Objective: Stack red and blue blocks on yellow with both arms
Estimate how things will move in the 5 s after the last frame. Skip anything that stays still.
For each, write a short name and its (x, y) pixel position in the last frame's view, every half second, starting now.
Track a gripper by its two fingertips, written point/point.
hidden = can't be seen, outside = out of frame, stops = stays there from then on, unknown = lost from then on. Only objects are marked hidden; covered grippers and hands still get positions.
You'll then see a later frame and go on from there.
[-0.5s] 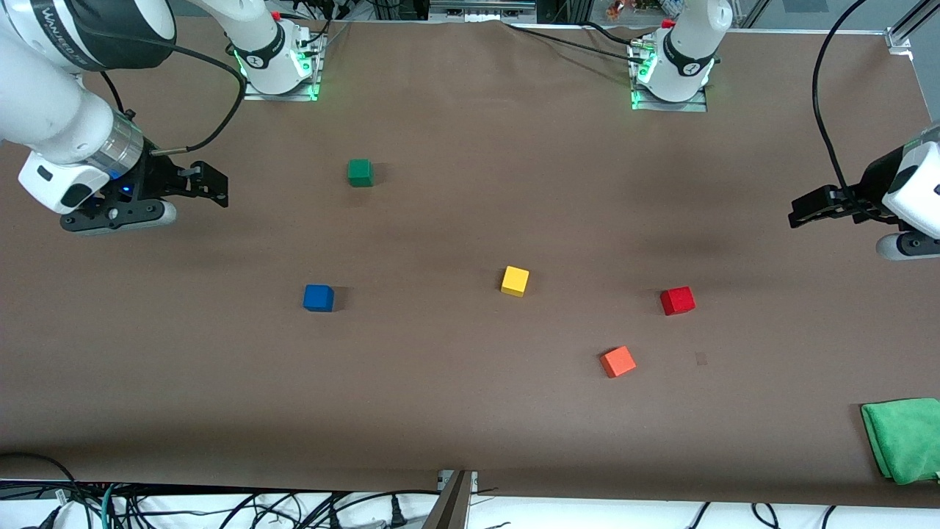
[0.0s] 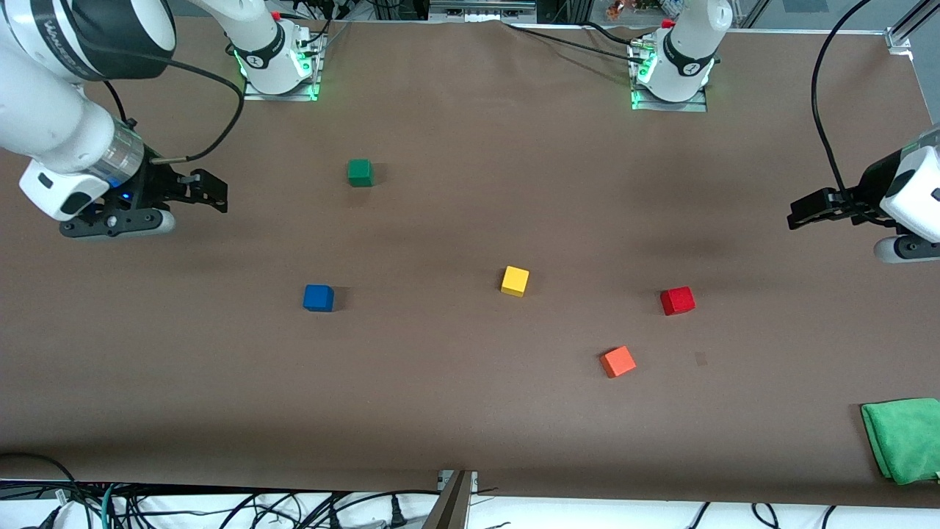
blue block: (319, 298) (319, 298) (319, 298) (318, 294) (316, 288) (307, 276) (294, 264) (300, 268) (319, 276) (339, 283) (378, 278)
red block: (677, 301) (677, 301) (677, 301) (675, 303) (673, 306) (635, 301) (559, 284) (521, 272) stops
robot's left gripper: (792, 223)/(849, 218) (749, 277)/(799, 272) (695, 311)/(736, 305) (667, 305)/(704, 297) (665, 303)/(687, 298) (638, 304)/(661, 301) (539, 271)/(564, 275) (512, 264)/(535, 270) (506, 262)/(529, 268) (504, 267)/(527, 273) (499, 271)/(536, 280)
robot's right gripper: (170, 214)/(223, 209) (225, 261)/(271, 264) (283, 303)/(322, 310) (301, 297)/(336, 302) (309, 297)/(331, 300) (287, 270)/(314, 272) (274, 260)/(304, 262) (281, 269)/(310, 271) (308, 274)/(336, 279) (327, 281)/(354, 286) (349, 273)/(377, 280)

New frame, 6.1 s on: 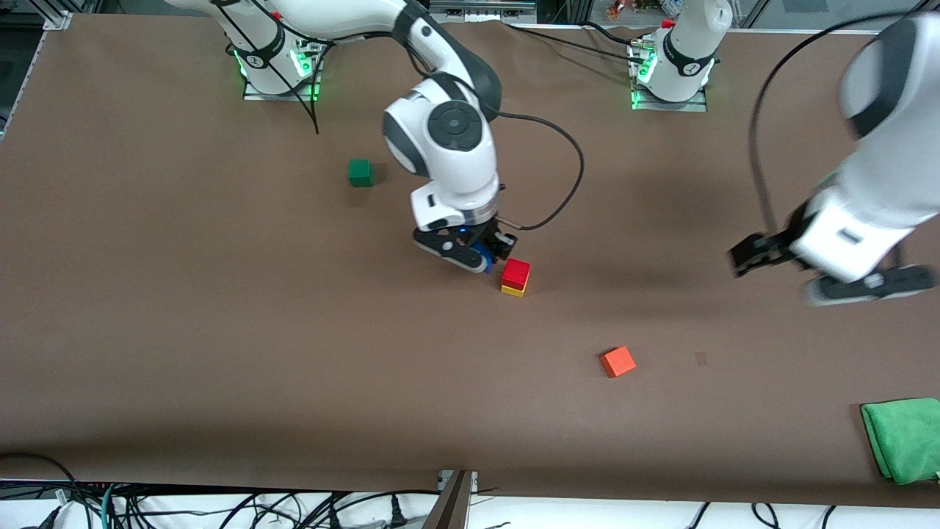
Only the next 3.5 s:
blue block: (483, 254) (499, 261) (514, 267) stops
robot's left gripper: (737, 270)/(796, 264) (817, 237)/(877, 231) stops
robot's right gripper: (470, 249)/(493, 260) (496, 262)/(518, 273) (504, 263)/(526, 272) (504, 262)/(527, 271) (496, 259)/(534, 274) (459, 256)/(501, 275) (297, 248)/(346, 262) (172, 184)/(226, 184)

